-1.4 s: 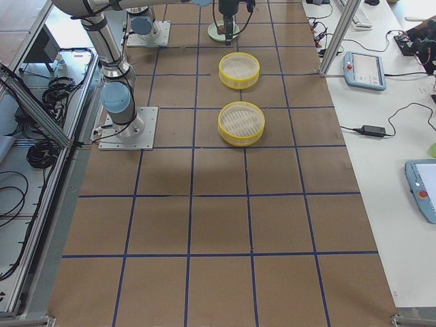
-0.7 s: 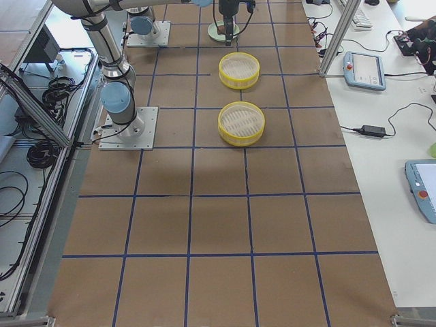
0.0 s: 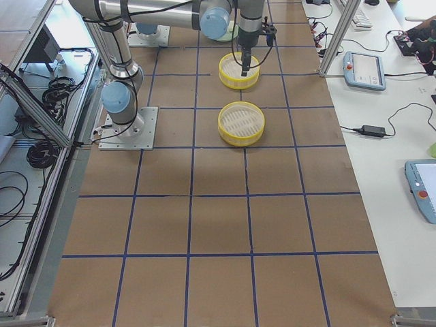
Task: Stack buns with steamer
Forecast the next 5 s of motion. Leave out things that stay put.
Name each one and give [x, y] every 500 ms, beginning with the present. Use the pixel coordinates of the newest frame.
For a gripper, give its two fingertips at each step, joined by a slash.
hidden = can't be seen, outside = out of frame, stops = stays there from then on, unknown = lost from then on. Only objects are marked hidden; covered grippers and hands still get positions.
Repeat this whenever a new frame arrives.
yellow steamer basket: [241, 124] [241, 124] [241, 124] [241, 124] [240, 124] [240, 123] [241, 114] [242, 104] [241, 102] [242, 90] [242, 69]
white bun: hidden hidden hidden [231, 28] [235, 24] [239, 21] hidden hidden hidden hidden hidden
right gripper: [244, 76]/[244, 70] [246, 99]/[246, 92] [248, 121]/[248, 114] [250, 144]/[249, 136] [246, 143]/[245, 137] [242, 142]/[242, 138] [244, 133]/[244, 130] [246, 123]/[246, 119] [245, 121]/[245, 117] [245, 107]/[245, 103] [244, 84]/[244, 81]
left gripper: outside outside outside [229, 29]/[229, 24] [232, 25]/[233, 21] [236, 23]/[236, 19] [236, 33]/[236, 29] [236, 44]/[236, 40] [235, 51]/[235, 47] outside outside

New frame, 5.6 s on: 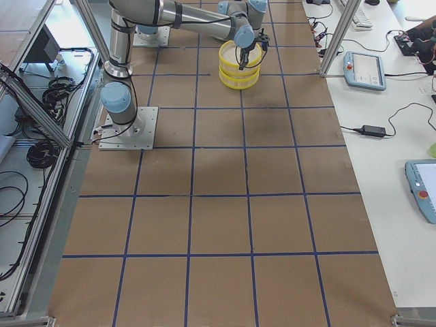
brown bun: hidden hidden hidden hidden hidden hidden hidden [240, 45] [237, 51] [232, 52] [232, 51]
right gripper: [241, 69]/[241, 67] [242, 71]/[242, 68] [243, 73]/[243, 70] [243, 72]/[243, 68] [244, 69]/[244, 64] [244, 66]/[244, 61] [236, 57]/[236, 52] [226, 48]/[226, 43] stops
left gripper: outside outside outside outside outside outside outside [241, 46]/[240, 42] [244, 39]/[243, 34] [245, 29]/[244, 25] outside

